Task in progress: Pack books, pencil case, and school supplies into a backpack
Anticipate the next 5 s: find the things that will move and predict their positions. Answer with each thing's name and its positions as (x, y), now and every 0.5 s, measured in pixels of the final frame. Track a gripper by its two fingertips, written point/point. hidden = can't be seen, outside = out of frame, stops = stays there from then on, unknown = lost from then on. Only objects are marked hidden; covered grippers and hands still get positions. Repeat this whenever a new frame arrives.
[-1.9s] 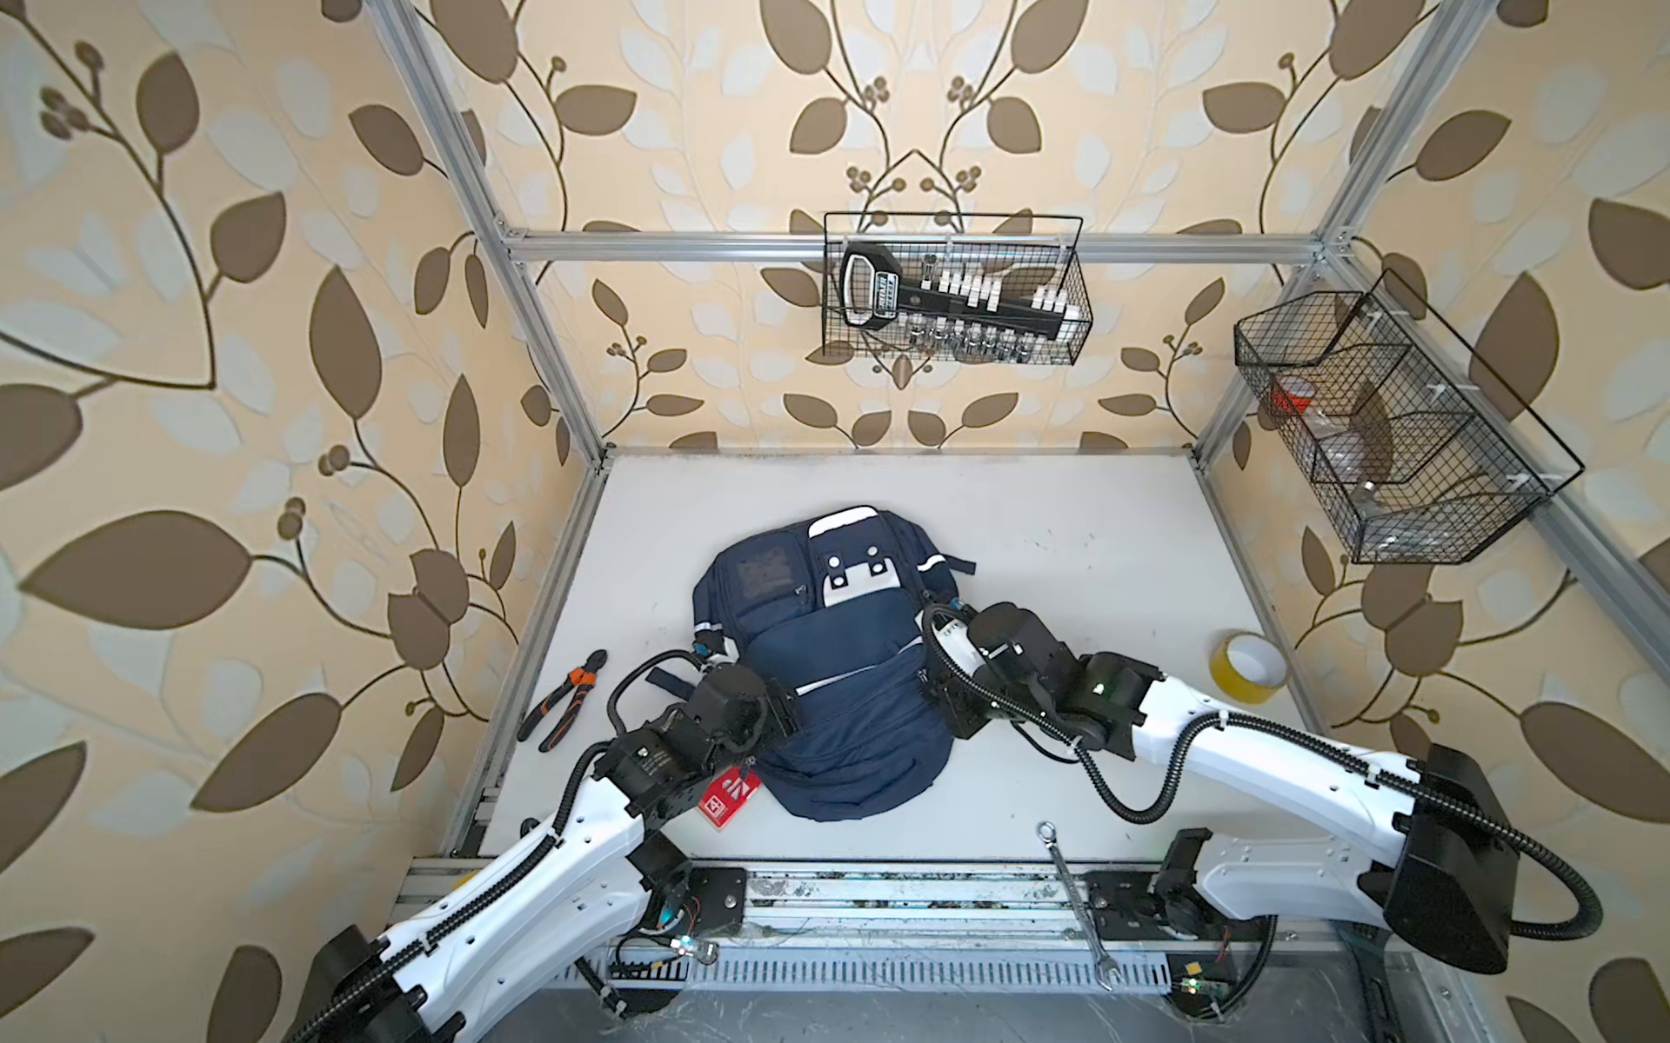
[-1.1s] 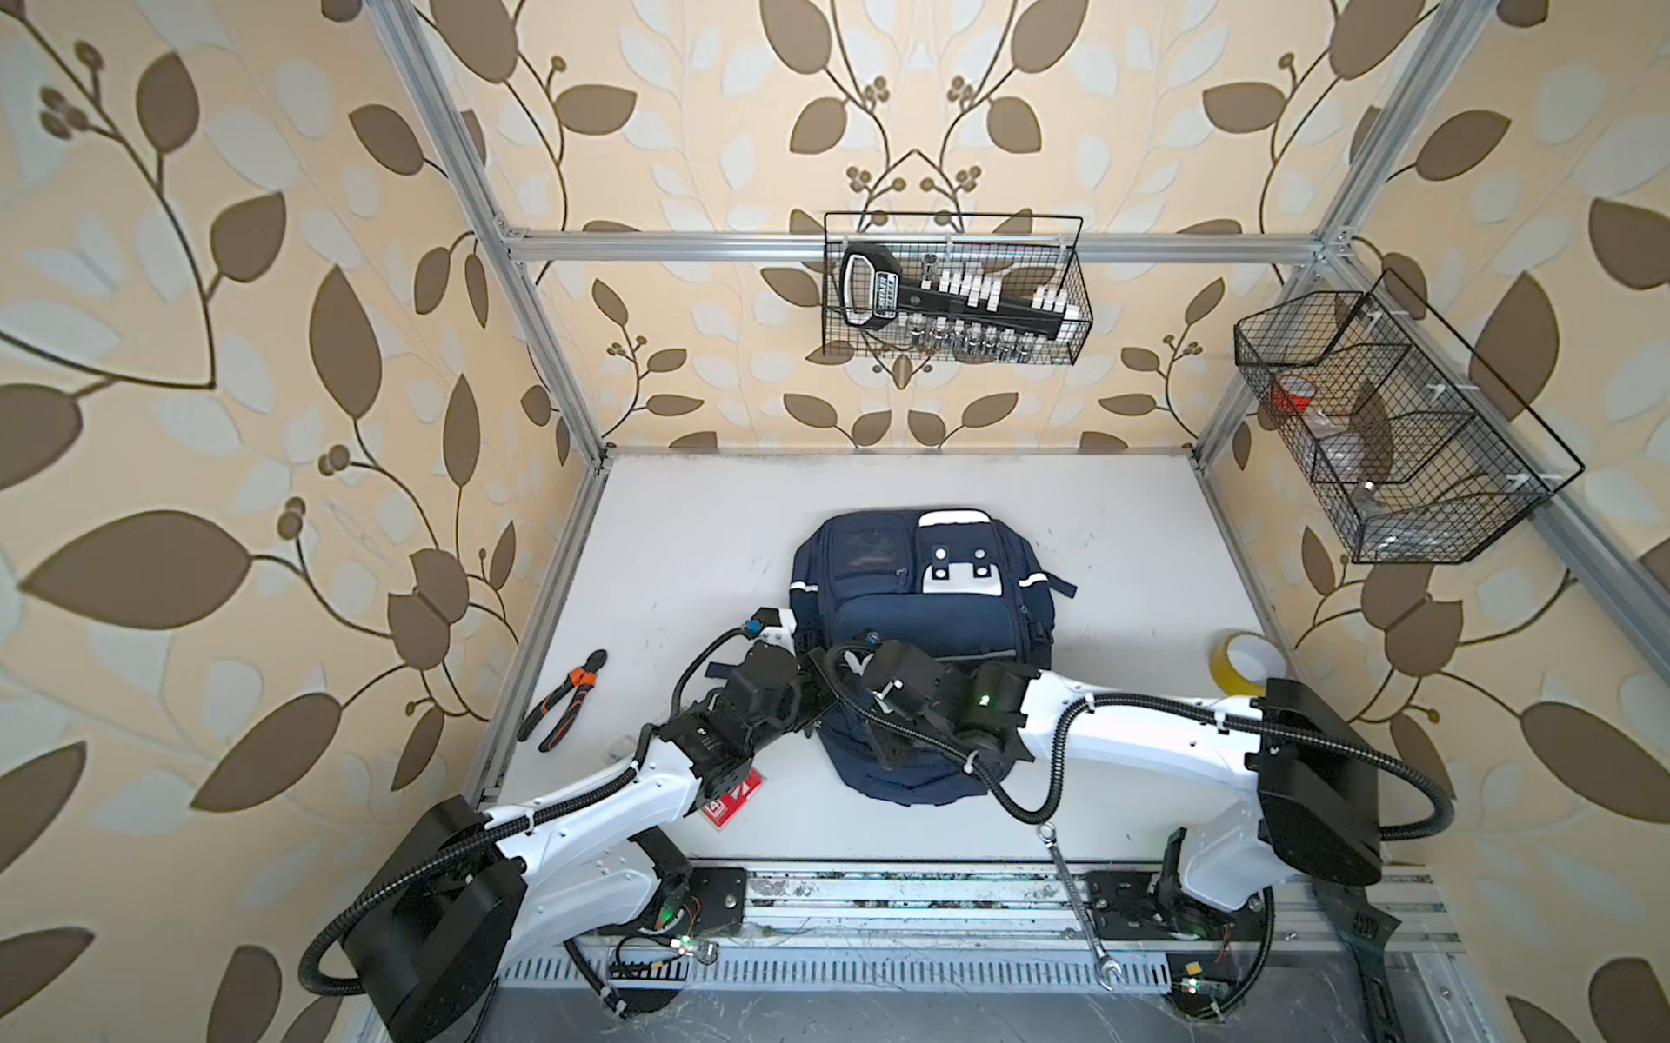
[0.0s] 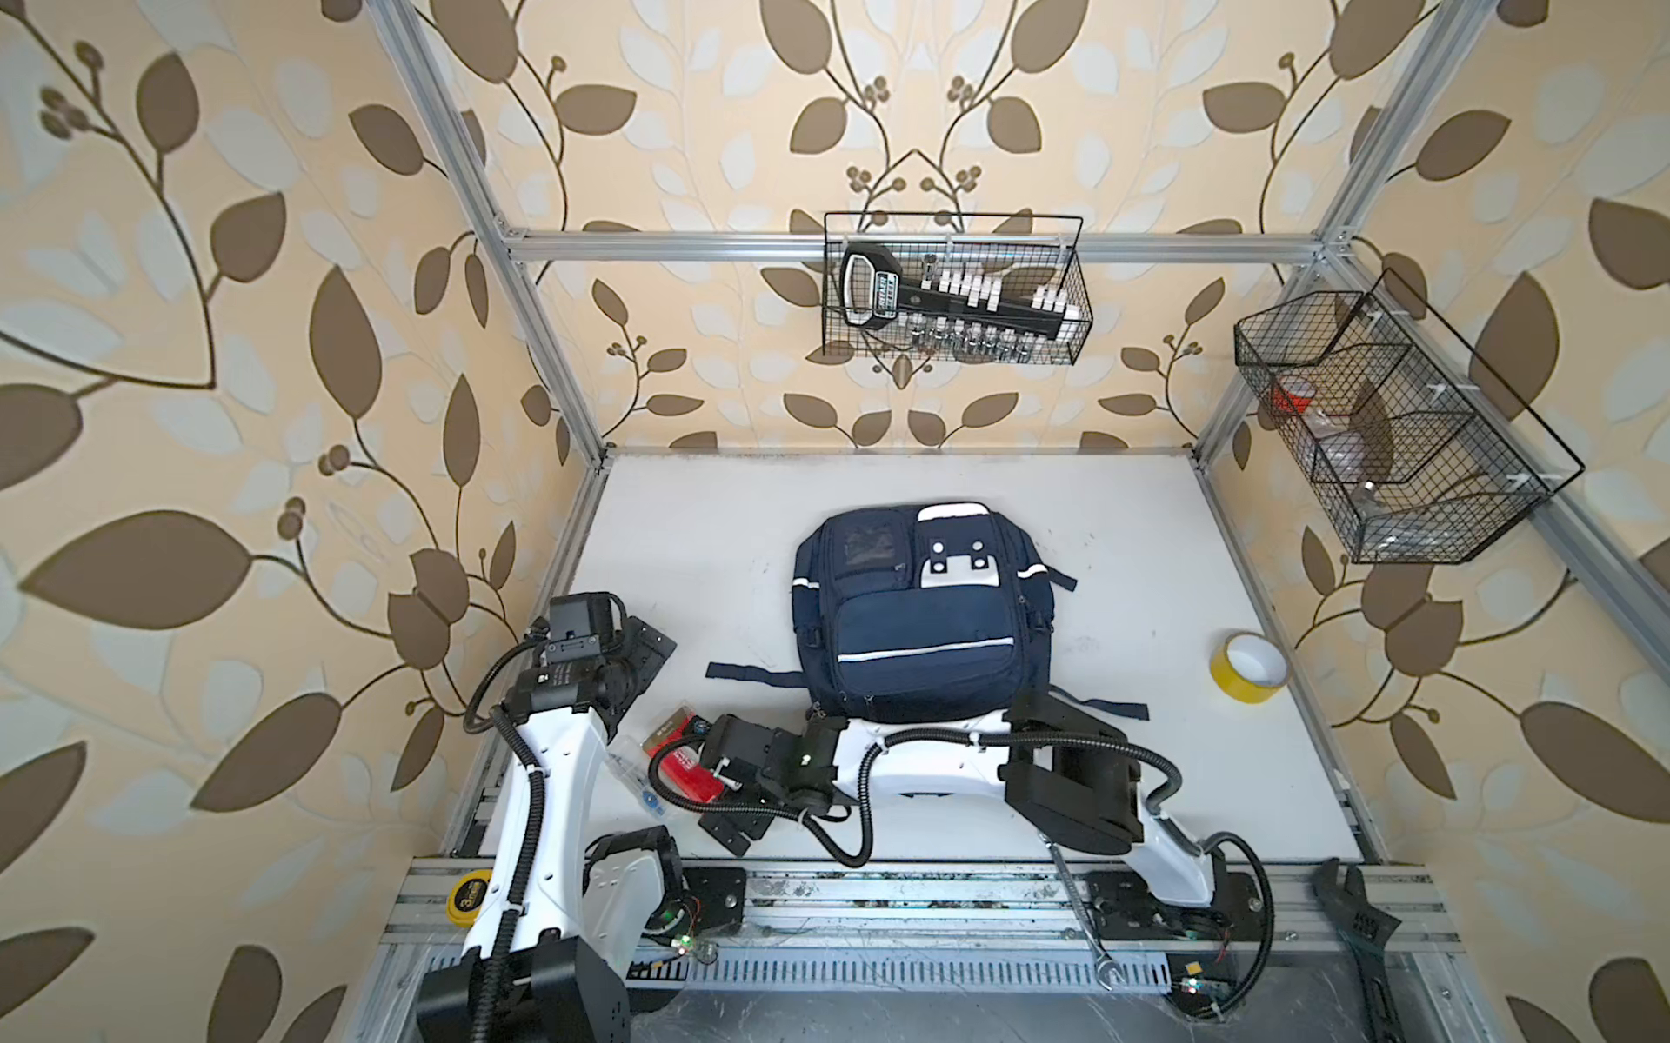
flat red package: (692, 764) (713, 758) (807, 713) (945, 679) (1074, 677) (1061, 697) (1022, 687) (994, 657) hidden hidden hidden
robot's left gripper: (611, 709)/(654, 647) (629, 727)/(662, 670) (677, 627)/(718, 597) (854, 618)/(899, 651) (911, 659)/(937, 715) (919, 661)/(920, 663) (930, 630)/(932, 632) (952, 641)/(954, 642) (933, 621)/(966, 637) (592, 680)/(662, 629) (607, 776)/(652, 714)
robot's right gripper: (712, 829)/(754, 768) (738, 770)/(740, 768) (807, 703)/(809, 701) (1057, 686)/(1060, 686) (1116, 706)/(1119, 706) (1114, 730)/(1116, 730) (1059, 722)/(1061, 722) (999, 655)/(1001, 655) (976, 643)/(1015, 663) (932, 649)/(1000, 645) (959, 640)/(1019, 639)

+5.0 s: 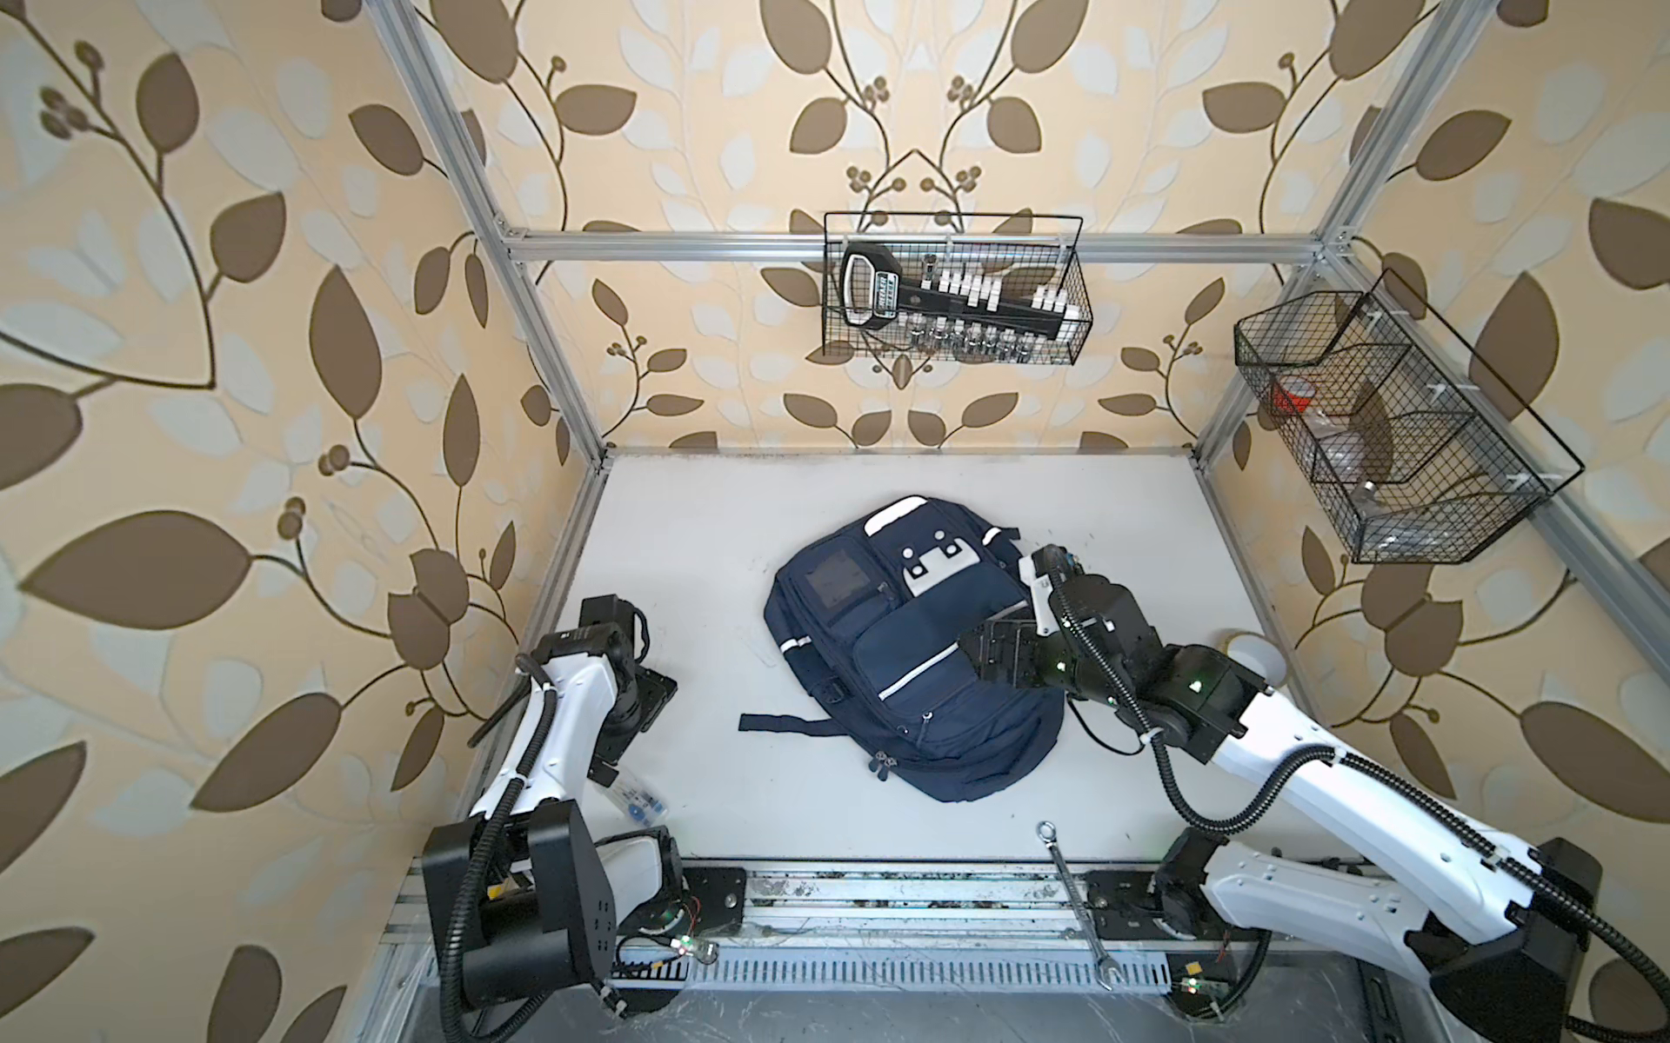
clear plastic pencil case: (629, 787) (634, 784) (682, 720) (754, 671) (824, 660) (893, 649) (968, 646) (1046, 650) (1074, 662) (1068, 662) (1064, 648)
robot's left gripper: (607, 776)/(652, 714) (614, 813)/(649, 751) (665, 738)/(695, 699) (706, 697)/(724, 676) (731, 639)/(757, 626) (888, 661)/(913, 668) (908, 671)/(933, 683) (938, 694)/(994, 743) (918, 641)/(973, 689) (894, 628)/(956, 672) (926, 647)/(979, 696)
robot's right gripper: (959, 640)/(1019, 639) (999, 620)/(1057, 626) (1047, 600)/(1101, 611) (1046, 605)/(1090, 615) (996, 637)/(1031, 642) (926, 600)/(954, 607) (930, 610)/(936, 612) (1091, 581)/(1099, 586) (1103, 640)/(1110, 647) (1103, 624)/(1110, 632) (1099, 608)/(1105, 616)

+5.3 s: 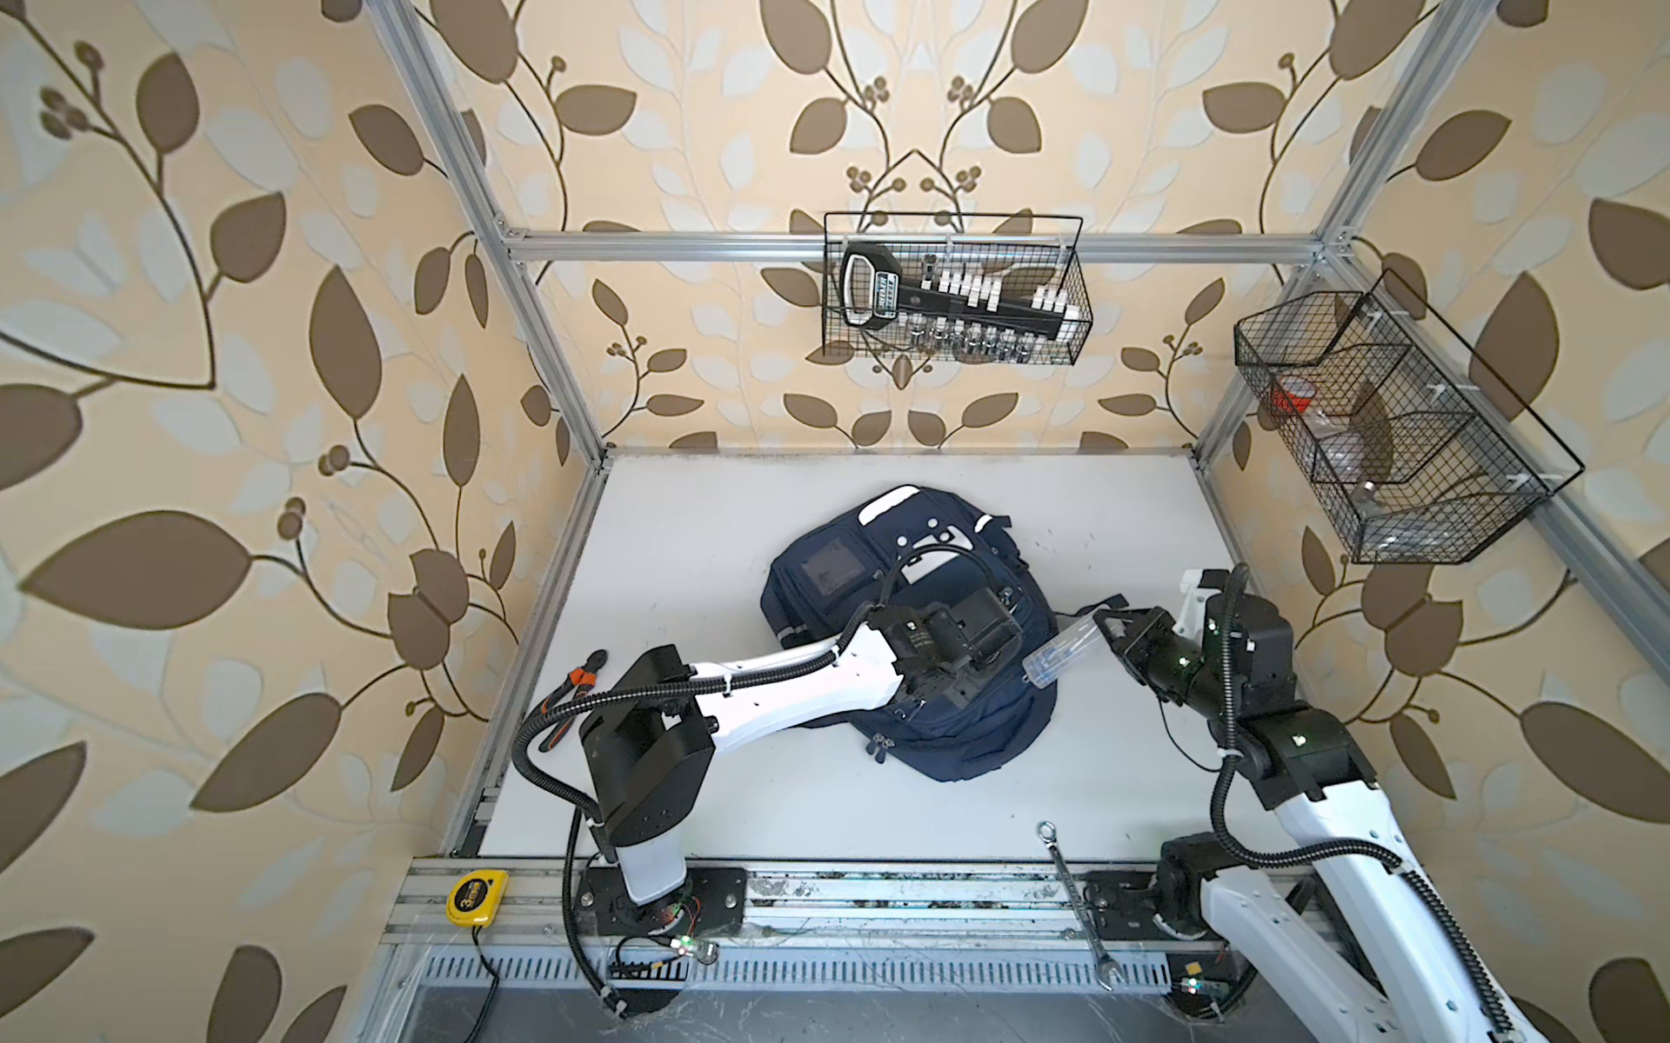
navy blue backpack: (911, 631) (914, 632) (918, 633) (918, 634) (918, 634) (921, 639) (921, 647) (907, 651) (884, 647) (861, 644) (879, 642)
robot's left gripper: (949, 644)/(970, 663) (959, 637)/(961, 639) (971, 633)/(973, 635) (932, 612)/(979, 622) (848, 667)/(893, 668) (851, 664)/(897, 663) (876, 712)/(937, 699) (907, 694)/(911, 692) (829, 652)/(831, 650) (774, 658)/(816, 614) (845, 712)/(888, 661)
robot's right gripper: (1098, 616)/(1103, 623) (1045, 606)/(1050, 613) (974, 599)/(981, 607) (968, 664)/(997, 672) (919, 723)/(952, 718) (944, 715)/(946, 715) (954, 717)/(957, 716) (940, 721)/(942, 721) (1001, 658)/(1003, 658) (949, 672)/(952, 672) (937, 694)/(939, 694)

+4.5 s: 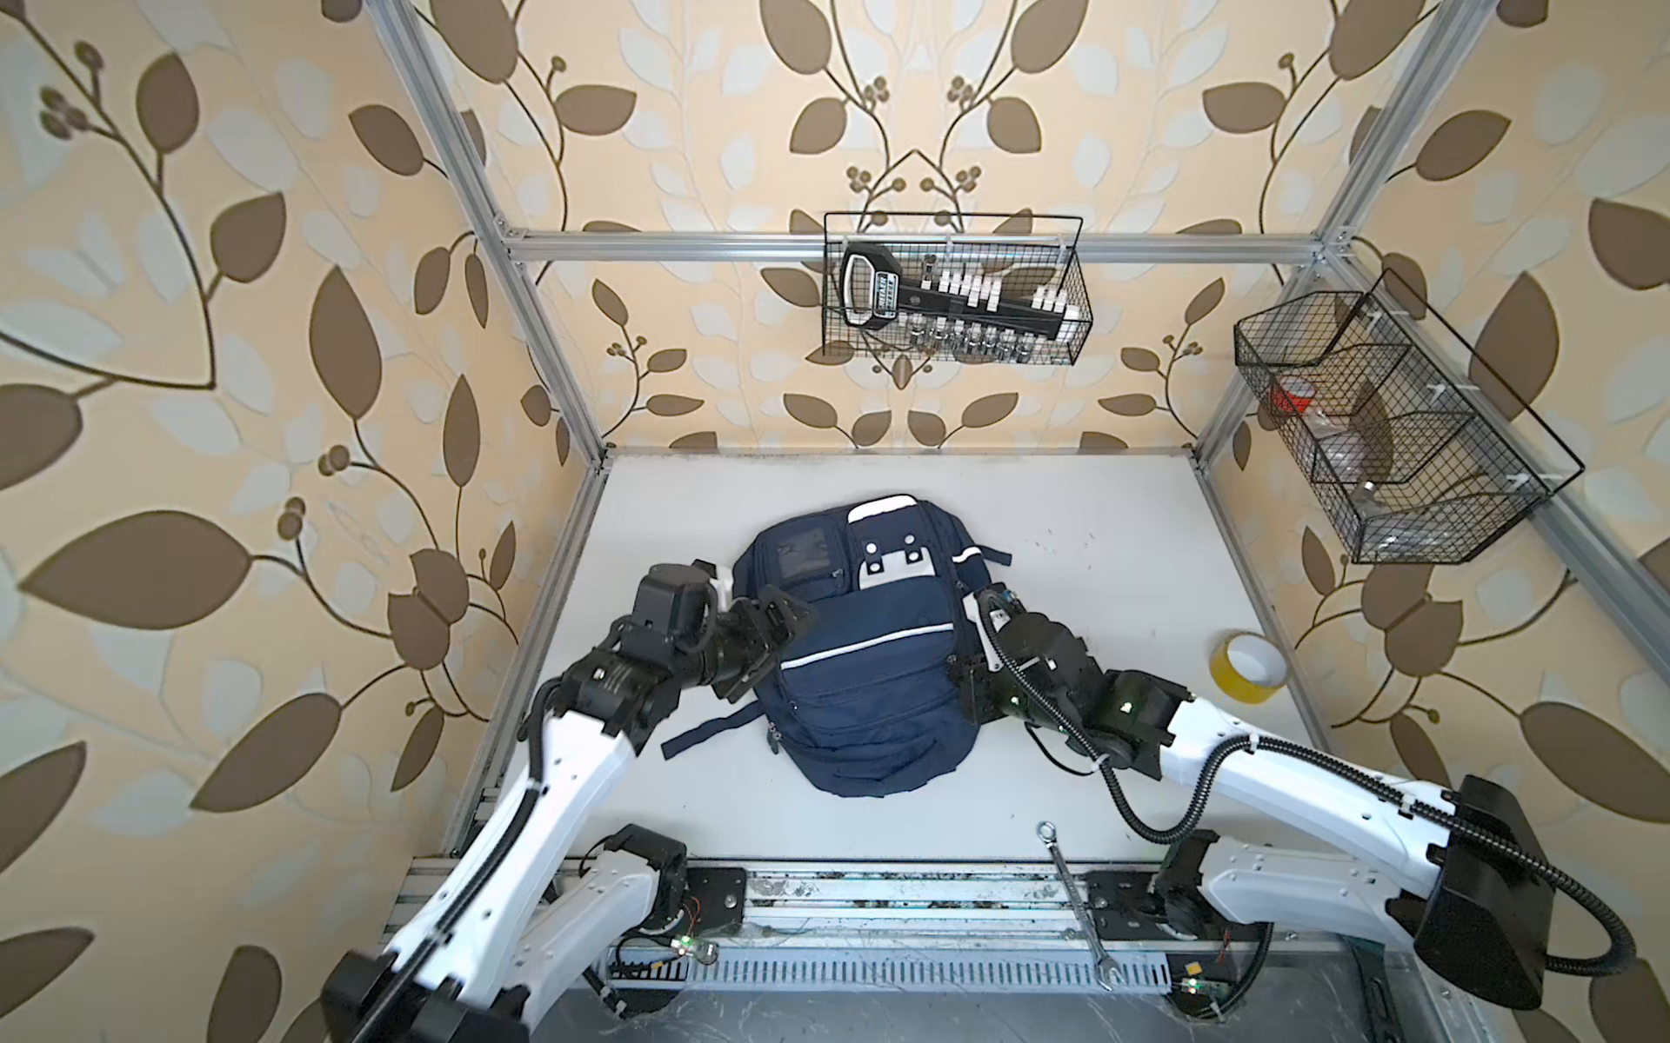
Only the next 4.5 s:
navy blue backpack: (861, 644) (879, 642) (897, 640) (905, 638) (896, 638) stops
robot's left gripper: (774, 658)/(816, 614) (845, 712)/(888, 661) (880, 655)/(881, 653) (863, 647)/(865, 645) (818, 664)/(860, 625) (749, 599)/(815, 577) (661, 599)/(733, 588) (659, 626)/(721, 617) stops
robot's right gripper: (949, 672)/(952, 672) (937, 694)/(939, 694) (974, 690)/(977, 689) (985, 635)/(987, 634) (1004, 616)/(1053, 611) (1065, 553)/(1127, 564) (1117, 593)/(1184, 619) (1135, 609)/(1202, 635) (1102, 595)/(1167, 605) (1101, 594)/(1166, 604)

